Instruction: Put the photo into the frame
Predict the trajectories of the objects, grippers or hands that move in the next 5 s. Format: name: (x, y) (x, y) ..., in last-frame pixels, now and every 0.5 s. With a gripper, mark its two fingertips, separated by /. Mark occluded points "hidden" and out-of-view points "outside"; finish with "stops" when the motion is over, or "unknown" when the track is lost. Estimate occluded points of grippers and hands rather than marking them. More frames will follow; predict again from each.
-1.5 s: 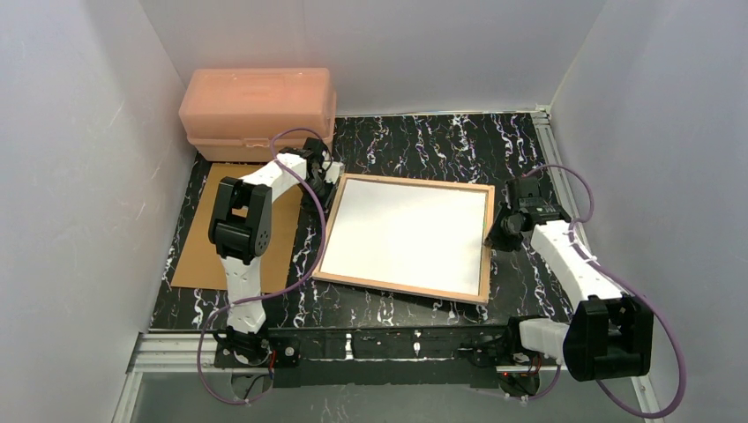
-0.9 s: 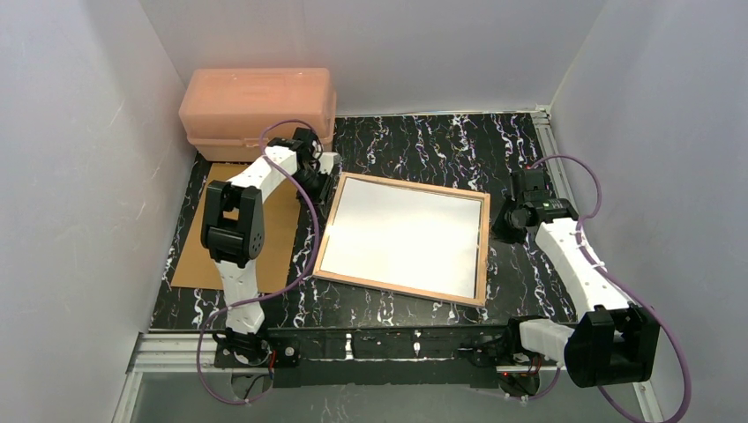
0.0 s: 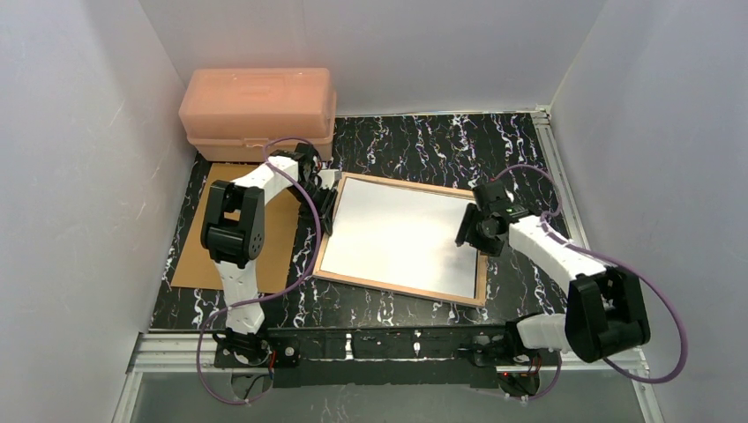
white photo sheet: (406, 236) (405, 236) (404, 235) (402, 234) (395, 231) (390, 229) (369, 226) (334, 223) (294, 221) (257, 232) (249, 236)
robot's left gripper: (325, 233)/(331, 234) (319, 225)/(328, 225) (320, 233)/(336, 231) (325, 233)/(338, 230) (322, 233)/(332, 232) (318, 229)/(323, 229) (316, 222)/(318, 222) (301, 219)/(301, 219) (225, 222)/(225, 222) (181, 237)/(181, 237) (170, 229)/(179, 229)
robot's right gripper: (459, 243)/(481, 251) (449, 238)/(471, 246) (446, 236)/(469, 244) (441, 233)/(464, 241) (433, 229)/(456, 236) (429, 227)/(451, 234) (421, 224)/(443, 232) (414, 225)/(436, 233) (415, 227)/(438, 234) (428, 223)/(452, 229) (434, 231)/(459, 237)

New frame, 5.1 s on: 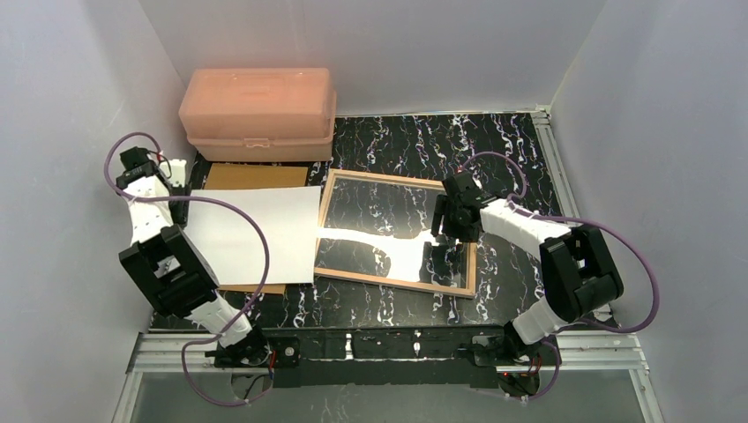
clear plastic pane: (397, 231) (401, 231) (405, 231) (409, 231) (409, 231) (409, 230) (408, 228) (406, 224) (403, 217) (395, 214) (390, 213)
robot's left gripper: (170, 228)/(182, 228) (253, 206)/(265, 209) (321, 216)/(331, 219) (328, 222)/(339, 224) (328, 224)/(338, 226) (329, 225)/(332, 224) (332, 217)/(332, 217) (338, 200)/(338, 200) (333, 184)/(333, 184) (324, 183)/(324, 183) (319, 169)/(319, 169)
robot's right gripper: (435, 233)/(460, 239) (444, 237)/(469, 243) (455, 236)/(479, 245) (455, 236)/(479, 245) (455, 236)/(479, 245) (451, 232)/(474, 242) (452, 232)/(474, 242) (446, 229)/(470, 240) (413, 220)/(441, 218) (382, 260)/(407, 245) (412, 242)/(436, 251)

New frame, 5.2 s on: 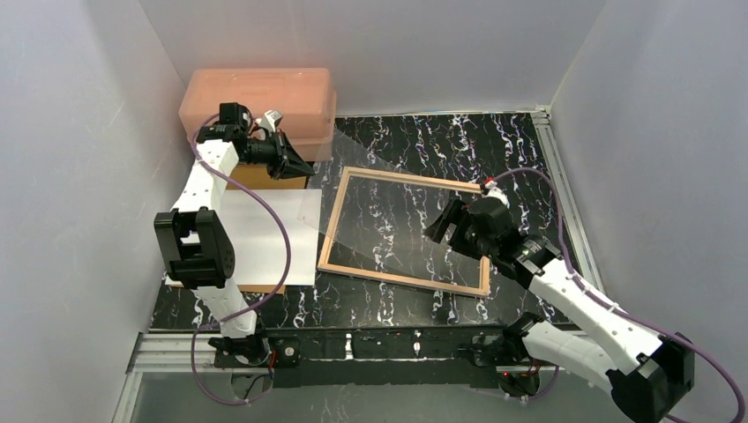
wooden picture frame: (410, 229) (410, 229) (410, 229) (410, 229) (411, 226) (412, 220) (413, 215) stops
clear plastic pane: (387, 211) (386, 211) (382, 208) (381, 210) (381, 211) (378, 213) (380, 216) (399, 208) (439, 152) (466, 128) (469, 125)
robot's left gripper: (315, 172)/(315, 172) (312, 173)/(312, 173) (313, 163)/(313, 163) (312, 168)/(312, 168) (310, 175)/(310, 175) (308, 190)/(308, 190) (307, 206)/(307, 206) (300, 224)/(309, 215) (290, 206)/(312, 211) (327, 214)/(321, 245) (346, 224)/(328, 246)
robot's right gripper: (427, 230)/(453, 242) (414, 223)/(438, 233) (367, 255)/(381, 276) (356, 245)/(363, 268) (363, 235)/(367, 257) (378, 236)/(383, 256) (393, 241)/(394, 248) (401, 225)/(401, 225) (432, 185)/(432, 185) (459, 168)/(459, 168) (477, 136)/(477, 136)

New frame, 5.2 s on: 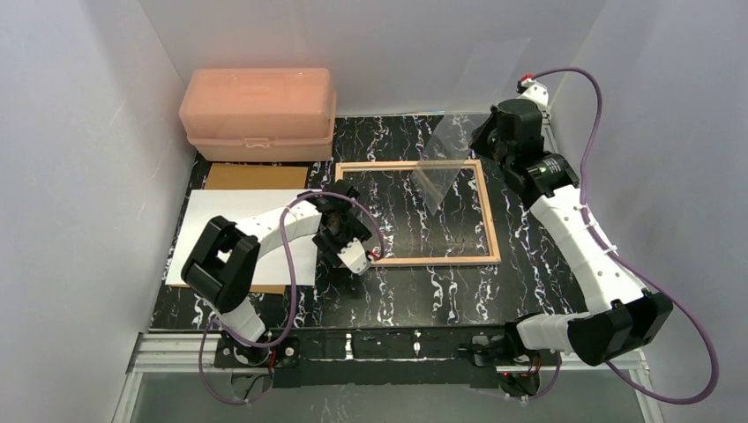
wooden picture frame: (413, 214) (404, 202) (384, 207) (376, 220) (376, 220) (376, 220) (381, 221) (398, 226) (414, 231) stops
white photo sheet: (245, 237) (239, 243) (236, 259) (238, 269) stops
clear plastic pane: (470, 124) (479, 114) (485, 112) (487, 111) (484, 114) (474, 119) (470, 122) (452, 132) (431, 144) (423, 147) (434, 152)
brown backing board: (243, 228) (239, 228) (231, 230) stops
robot's left gripper: (349, 230)/(334, 246) (352, 263)/(347, 269) (382, 278)/(382, 281) (416, 275)/(416, 292) (325, 191)/(337, 201) (312, 210)/(322, 214) (319, 215)/(324, 217) (347, 224)/(351, 225) (354, 224)/(357, 224) (343, 227)/(343, 227) (348, 220)/(356, 217)
robot's right gripper: (476, 131)/(476, 131) (483, 123)/(483, 123) (488, 117)/(488, 117) (491, 121)/(491, 121) (489, 121)/(489, 121) (483, 124)/(483, 124) (482, 127)/(482, 127) (480, 129)/(480, 129) (455, 140)/(455, 140) (451, 140)/(451, 140) (458, 146)/(458, 146)

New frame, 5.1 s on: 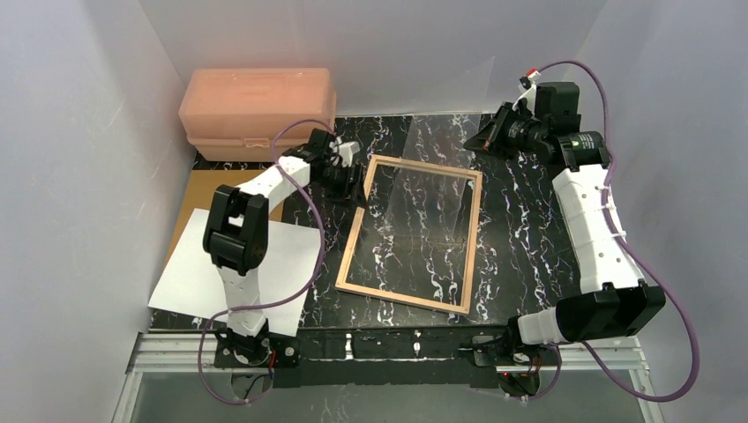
wooden picture frame: (414, 231) (411, 231) (415, 224) (419, 217) (419, 218) (416, 224) stops
clear plastic pane: (439, 153) (444, 153) (443, 154) (441, 154) (435, 159) (425, 166) (408, 172) (398, 202) (404, 218) (409, 223) (411, 223)
robot's left gripper: (354, 208)/(367, 207) (352, 204)/(360, 206) (355, 205)/(358, 205) (362, 205)/(365, 203) (359, 205)/(362, 204) (353, 206)/(365, 204) (311, 170)/(341, 173) (292, 185)/(320, 192) (300, 198)/(323, 204) (318, 209)/(339, 217) (317, 209)/(339, 217)
robot's right gripper: (465, 144)/(465, 144) (472, 147)/(472, 147) (473, 150)/(473, 150) (470, 152)/(470, 152) (459, 150)/(459, 150) (455, 159)/(455, 159) (444, 154)/(444, 154) (433, 199)/(433, 199) (442, 206)/(442, 206) (450, 218)/(450, 218) (456, 216)/(456, 216)

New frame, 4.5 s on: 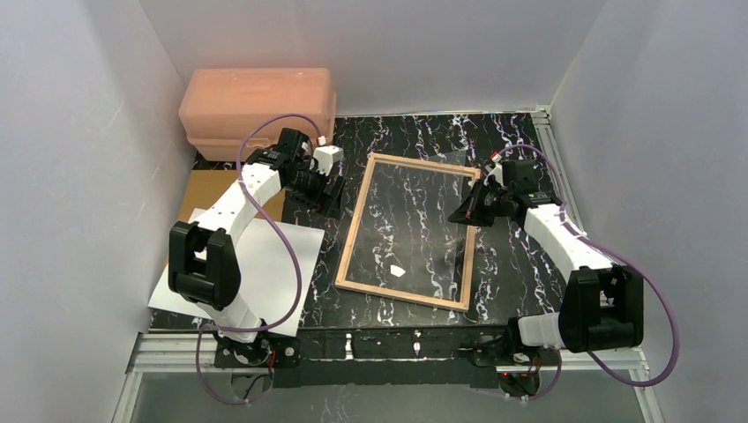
clear plastic pane: (409, 223) (411, 223) (414, 227) (414, 224) (412, 221) (410, 221) (411, 220) (412, 219) (413, 219) (411, 213) (409, 206)
robot's left gripper: (318, 209)/(340, 217) (317, 209)/(339, 217) (317, 209)/(339, 217) (321, 217)/(337, 222) (332, 224)/(339, 226) (343, 231)/(347, 232) (347, 232)/(348, 232) stops
robot's right gripper: (451, 217)/(451, 217) (456, 216)/(456, 216) (461, 220)/(461, 220) (461, 216)/(461, 216) (458, 213)/(458, 213) (455, 212)/(455, 212) (455, 210)/(455, 210) (457, 207)/(457, 207) (459, 208)/(459, 208) (456, 204)/(456, 204) (449, 187)/(449, 187)

